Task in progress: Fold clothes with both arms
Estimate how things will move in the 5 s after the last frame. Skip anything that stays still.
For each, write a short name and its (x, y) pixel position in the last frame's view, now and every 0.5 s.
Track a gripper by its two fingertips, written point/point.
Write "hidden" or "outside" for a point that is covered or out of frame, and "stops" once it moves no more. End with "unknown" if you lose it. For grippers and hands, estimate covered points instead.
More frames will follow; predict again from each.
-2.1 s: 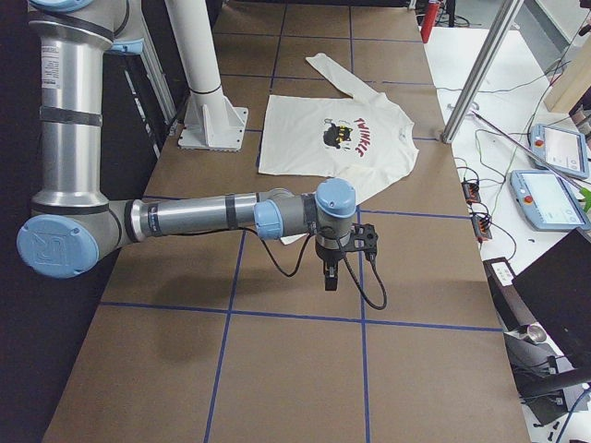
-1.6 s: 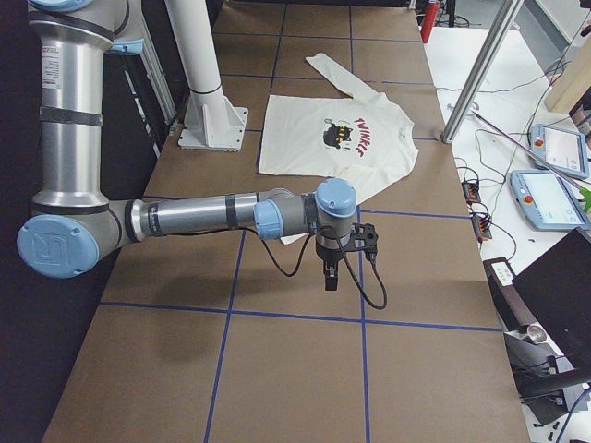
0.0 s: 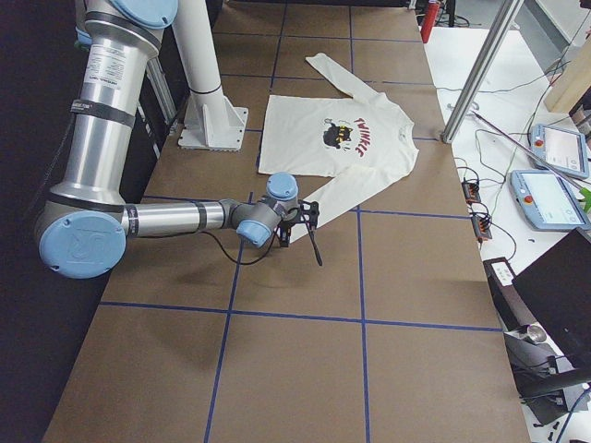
robot's right gripper: (289, 223)/(287, 243) (289, 231)/(286, 249) (288, 235)/(286, 248) (288, 238)/(286, 247) (287, 241)/(287, 241) (293, 202)/(293, 202) (327, 147)/(327, 147) (345, 100)/(345, 100) (341, 83)/(341, 83) (336, 82)/(336, 82) (339, 77)/(337, 83)

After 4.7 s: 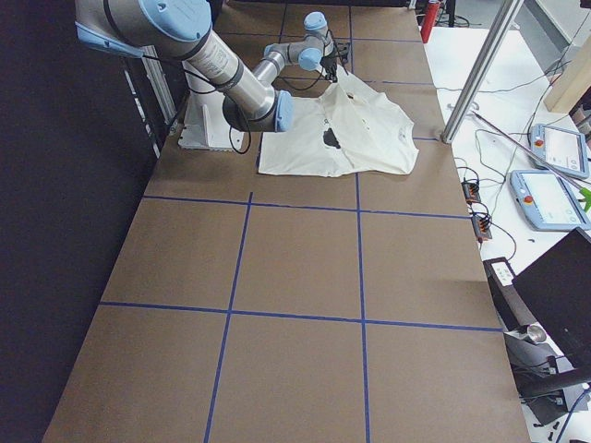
robot's left gripper: outside outside (334, 7)/(330, 12) (331, 32)/(329, 39) (333, 44)/(331, 51) (327, 49)/(325, 56) (324, 51)/(322, 57) (322, 54)/(321, 58) (324, 55)/(324, 55) (337, 58)/(337, 58) (344, 92)/(344, 92)
robot's right gripper: (337, 81)/(337, 82) (341, 73)/(338, 84) (353, 94)/(347, 107) (351, 132)/(347, 148) (349, 145)/(345, 163) (348, 147)/(344, 164) (348, 146)/(344, 163) (347, 146)/(344, 163) (347, 147)/(344, 164) (346, 150)/(342, 167) (343, 152)/(338, 174)

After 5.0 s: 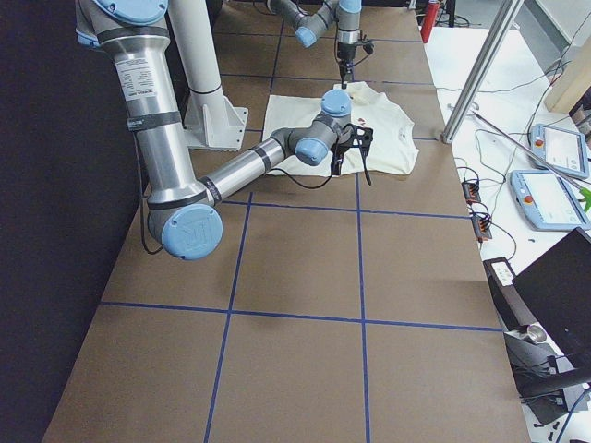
robot's left gripper: (344, 89)/(344, 89) (336, 134)/(336, 135) (328, 154)/(328, 154) (332, 158)/(332, 158) (337, 156)/(338, 158) (332, 125)/(335, 128) (325, 89)/(328, 90) (317, 83)/(319, 84) stops
robot's right gripper: (343, 152)/(338, 173) (341, 155)/(336, 177) (338, 157)/(333, 179) (330, 172)/(325, 195) (328, 176)/(324, 200) (322, 168)/(315, 190) (293, 155)/(285, 173) (269, 159)/(260, 174) (264, 165)/(257, 176) (262, 172)/(261, 173) (262, 166)/(262, 167)

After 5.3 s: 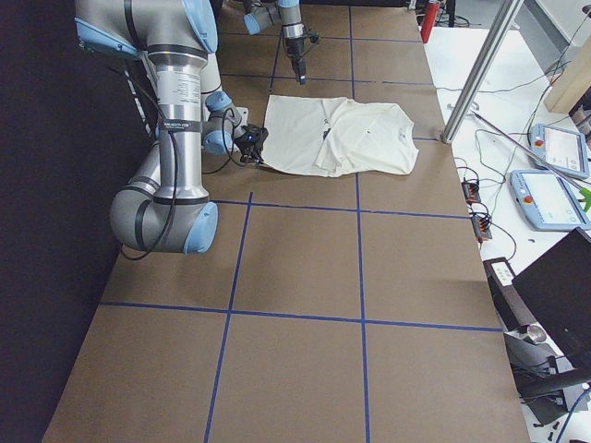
cream long-sleeved shirt: (337, 137) (337, 137) (337, 137) (337, 137) (337, 137) (336, 135) (337, 133) (341, 132) (351, 133) (362, 134) (367, 134)
robot's left gripper: (301, 82)/(305, 85) (273, 89)/(276, 95) (269, 92)/(272, 99) (269, 94)/(272, 100) (270, 97)/(271, 97) (270, 92)/(270, 92) (270, 75)/(270, 75) (301, 76)/(301, 76) (329, 74)/(329, 74) (352, 78)/(352, 78) (369, 80)/(369, 81)
robot's right gripper: (263, 163)/(262, 163) (263, 162)/(262, 162) (263, 162)/(262, 163) (263, 162)/(262, 163) (263, 163)/(263, 163) (263, 161)/(262, 161) (268, 152)/(267, 152) (295, 146)/(294, 146) (330, 146)/(330, 147) (364, 151)/(364, 152) (388, 160)/(387, 161)

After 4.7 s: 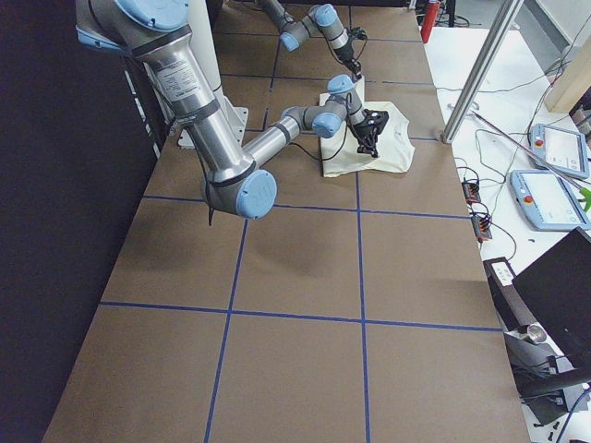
cream long-sleeved shirt: (366, 134) (367, 134) (369, 134) (370, 134) (370, 134) (370, 134) (370, 134) (368, 134) (365, 135) (333, 145) (294, 158)
robot's left gripper: (359, 78)/(359, 78) (374, 81)/(374, 81) (379, 82)/(379, 82) (379, 83)/(379, 83) (378, 80)/(381, 83) (376, 82)/(379, 85) (374, 83)/(377, 86) (375, 83)/(377, 86) (375, 83)/(377, 86) (370, 83)/(373, 85) (353, 87)/(357, 89)
robot's right gripper: (375, 156)/(375, 156) (391, 161)/(391, 161) (396, 167)/(396, 167) (397, 165)/(396, 166) (394, 158)/(391, 165) (359, 160)/(354, 170) (345, 162)/(337, 175) (340, 166)/(335, 173) (329, 167)/(329, 167) (278, 153)/(278, 153) (230, 142)/(228, 146)

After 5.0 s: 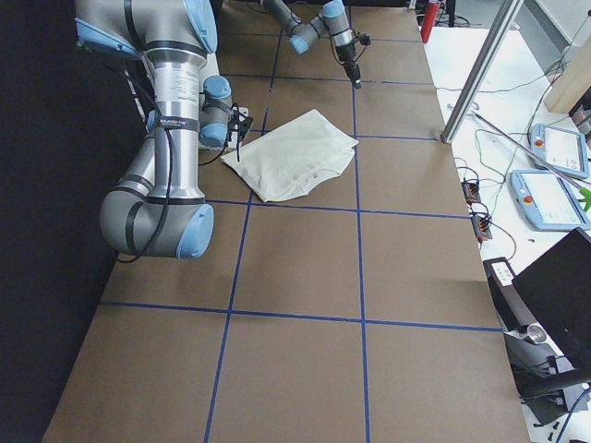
cream long-sleeved shirt: (294, 158) (294, 158) (294, 158) (294, 158) (294, 158) (313, 147) (330, 140) (344, 134) stops
robot's left gripper: (355, 87)/(358, 89) (320, 100)/(324, 102) (310, 108)/(313, 111) (311, 110)/(314, 113) (315, 112)/(315, 112) (337, 101)/(337, 101) (383, 100)/(384, 100) (381, 99)/(383, 100) (364, 94)/(369, 96) stops
robot's right gripper: (229, 143)/(228, 145) (270, 135)/(260, 153) (293, 136)/(281, 155) (294, 139)/(282, 158) (294, 141)/(282, 160) (295, 141)/(283, 159) (297, 131)/(285, 150) (295, 127)/(284, 146) (295, 135)/(284, 153) (294, 140)/(285, 153) (294, 141)/(286, 153)

